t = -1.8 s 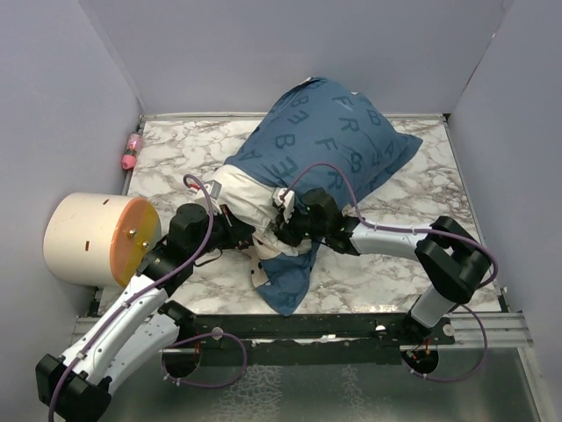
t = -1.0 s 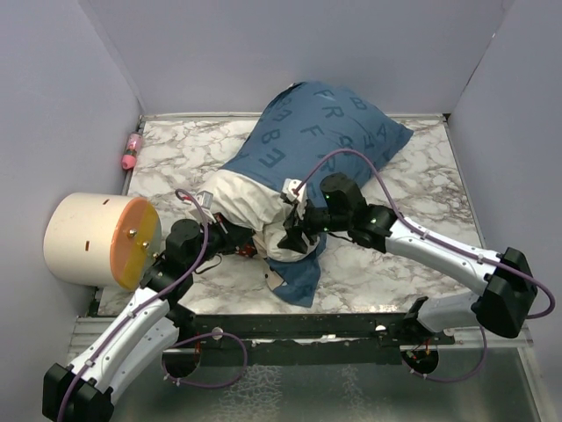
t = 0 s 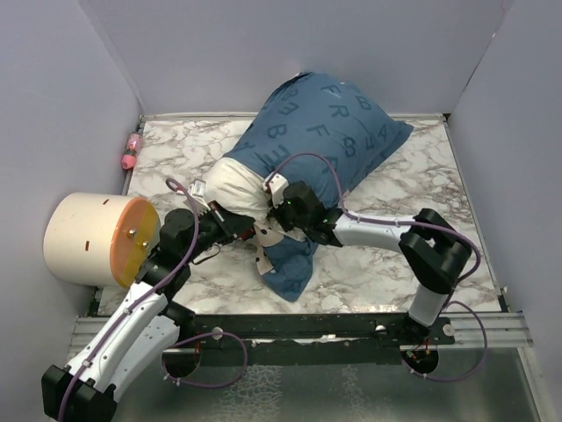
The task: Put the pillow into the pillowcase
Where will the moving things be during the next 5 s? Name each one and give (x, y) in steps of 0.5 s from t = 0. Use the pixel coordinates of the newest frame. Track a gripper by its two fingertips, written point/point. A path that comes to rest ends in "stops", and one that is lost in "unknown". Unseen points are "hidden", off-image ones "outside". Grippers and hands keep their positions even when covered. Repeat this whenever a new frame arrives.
white pillow: (306, 156) (304, 158) (303, 159) (303, 160) (314, 160) (317, 163) stops
robot's left gripper: (255, 218)/(255, 218) (254, 220)/(254, 220) (255, 222)/(255, 222) (252, 228)/(252, 228) (245, 224)/(245, 224) (238, 197)/(238, 197) (241, 208)/(242, 208) (251, 256)/(261, 253) (257, 250)/(268, 245) (265, 241)/(265, 241) (265, 237)/(265, 236)
robot's right gripper: (274, 216)/(276, 215) (276, 249)/(280, 236) (260, 231)/(263, 202) (221, 201)/(228, 181) (275, 193)/(276, 192) (263, 204)/(264, 203) (270, 215)/(275, 203) (268, 213)/(274, 201) (269, 213)/(274, 201) (268, 215)/(274, 196) (245, 224)/(248, 191)

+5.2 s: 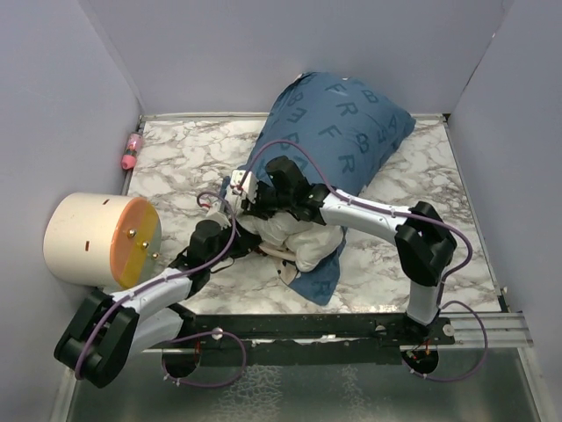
white pillow: (317, 165) (328, 163) (331, 163) (329, 165) (327, 166) (326, 167) (331, 165) (337, 165) (337, 169) stops
blue lettered pillowcase: (318, 171) (324, 171) (325, 171) (325, 172) (324, 174) (324, 174) (327, 173) (330, 173) (332, 177) stops
robot's left gripper: (262, 238)/(262, 238) (241, 221)/(241, 221) (241, 197)/(241, 197) (257, 173)/(257, 173) (256, 221)/(256, 221) (254, 221)/(254, 221) (248, 219)/(248, 219) (236, 202)/(236, 202) (240, 196)/(240, 196) (246, 216)/(246, 216) (243, 218)/(243, 218)
robot's right gripper: (247, 209)/(248, 201) (274, 192)/(275, 191) (265, 190)/(265, 189) (260, 191)/(261, 188) (272, 216)/(274, 196) (253, 203)/(256, 183) (258, 199)/(260, 195) (260, 196)/(261, 193) (251, 201)/(253, 197) (259, 218)/(261, 198) (230, 203)/(236, 184)

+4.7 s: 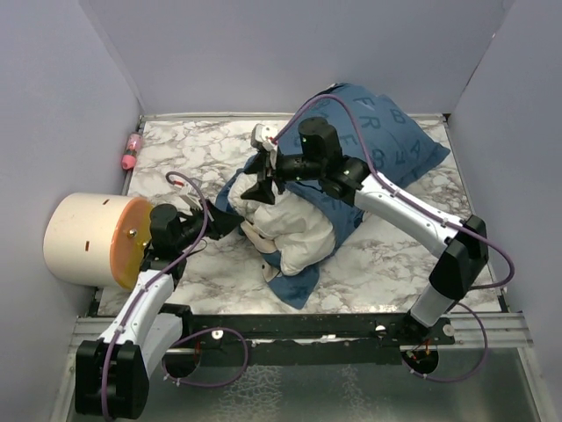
robot's left gripper: (244, 217)/(244, 217) (242, 220)/(242, 220) (233, 211)/(233, 211) (225, 204)/(225, 204) (231, 189)/(231, 189) (236, 197)/(240, 195) (230, 215)/(239, 210) (242, 217)/(247, 215) (241, 219)/(247, 216) (238, 219)/(238, 219) (238, 191)/(238, 191)
robot's right gripper: (241, 197)/(243, 174) (242, 200)/(244, 196) (260, 205)/(261, 203) (255, 204)/(257, 202) (238, 189)/(239, 187) (244, 201)/(245, 199) (255, 200)/(256, 199) (255, 200)/(256, 198) (254, 199)/(255, 198) (254, 199)/(256, 197) (261, 194)/(262, 192)

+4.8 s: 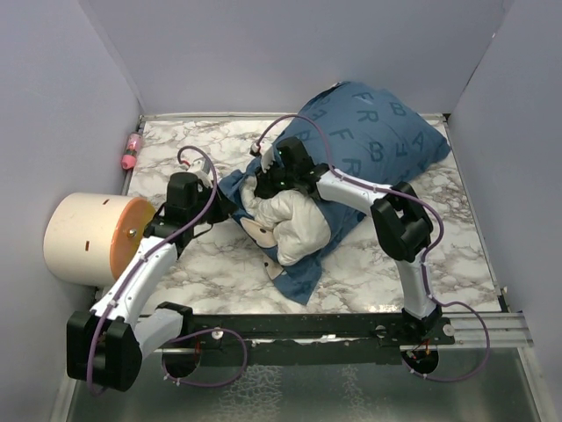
white pillow: (340, 166) (346, 166) (353, 165) (356, 165) (356, 165) (356, 164) (357, 169) (357, 171) (356, 171) (356, 170) (358, 166)
blue lettered pillowcase: (332, 177) (338, 177) (344, 177) stops
robot's left gripper: (236, 205)/(237, 205) (231, 149)/(231, 149) (233, 207)/(246, 204) (253, 226)/(267, 222) (268, 220)/(269, 219) (263, 205)/(263, 205) (256, 201)/(263, 199) (248, 222)/(255, 219) (280, 245)/(290, 242) (285, 246)/(295, 242) (297, 229)/(301, 228)
robot's right gripper: (257, 197)/(259, 196) (271, 197)/(272, 196) (272, 202)/(277, 196) (272, 203)/(277, 197) (273, 203)/(277, 197) (275, 196)/(276, 194) (272, 205)/(278, 192) (289, 188)/(292, 178) (298, 237)/(310, 211) (311, 214)/(312, 212) (305, 211)/(307, 209)

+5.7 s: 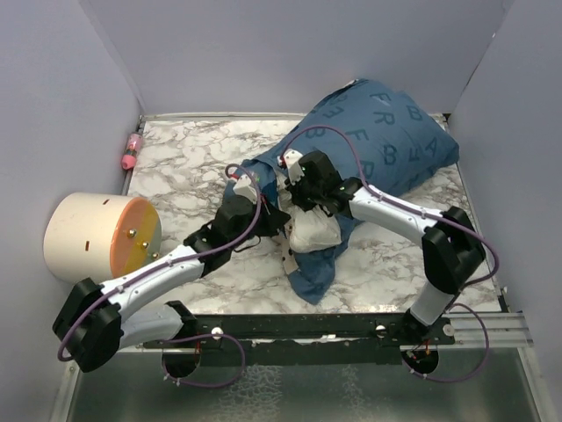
white pillow: (361, 159) (349, 164) (344, 164) (341, 158) (333, 150) (323, 154) (316, 157) (312, 154) (291, 150) (286, 155) (285, 156)
blue lettered pillowcase: (343, 174) (335, 177) (332, 178) (328, 175) (321, 166) (311, 174) (305, 180) (300, 179) (280, 175) (277, 180) (276, 182)
robot's left gripper: (291, 216)/(291, 216) (277, 222)/(277, 222) (272, 220)/(272, 220) (267, 220)/(267, 220) (277, 204)/(277, 204) (268, 199)/(268, 199) (263, 215)/(263, 215) (262, 219)/(262, 219) (258, 222)/(258, 222) (237, 221)/(250, 220) (233, 235)/(246, 233)
robot's right gripper: (296, 200)/(298, 198) (279, 212)/(289, 195) (284, 257)/(285, 222) (295, 200)/(296, 199) (289, 199)/(290, 197) (283, 227)/(288, 207) (290, 203)/(293, 193) (298, 218)/(299, 217) (276, 236)/(278, 233) (272, 236)/(279, 218) (249, 196)/(259, 172)

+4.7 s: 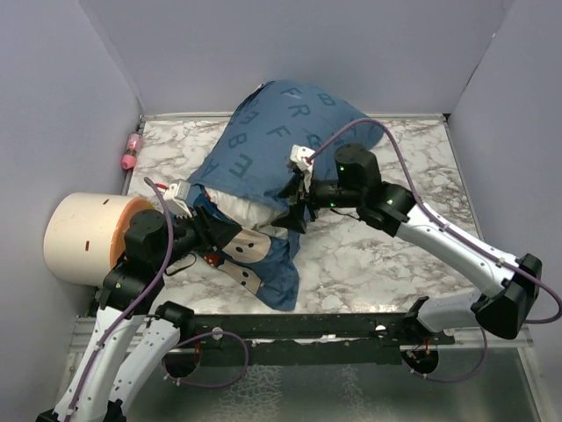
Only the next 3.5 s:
blue lettered pillowcase: (276, 181) (276, 182) (276, 181) (277, 181) (271, 186) (268, 190) (268, 190) (272, 181)
robot's left gripper: (234, 226)/(242, 226) (235, 228)/(250, 225) (243, 226)/(243, 226) (263, 192)/(263, 192) (234, 191)/(240, 188) (234, 207)/(238, 207) (263, 231)/(266, 230) (250, 203)/(259, 200)
robot's right gripper: (271, 222)/(276, 196) (251, 200)/(259, 186) (257, 190)/(258, 188) (255, 188)/(256, 187) (252, 221)/(258, 207) (261, 219)/(268, 200) (269, 215)/(270, 213) (259, 233)/(261, 228)

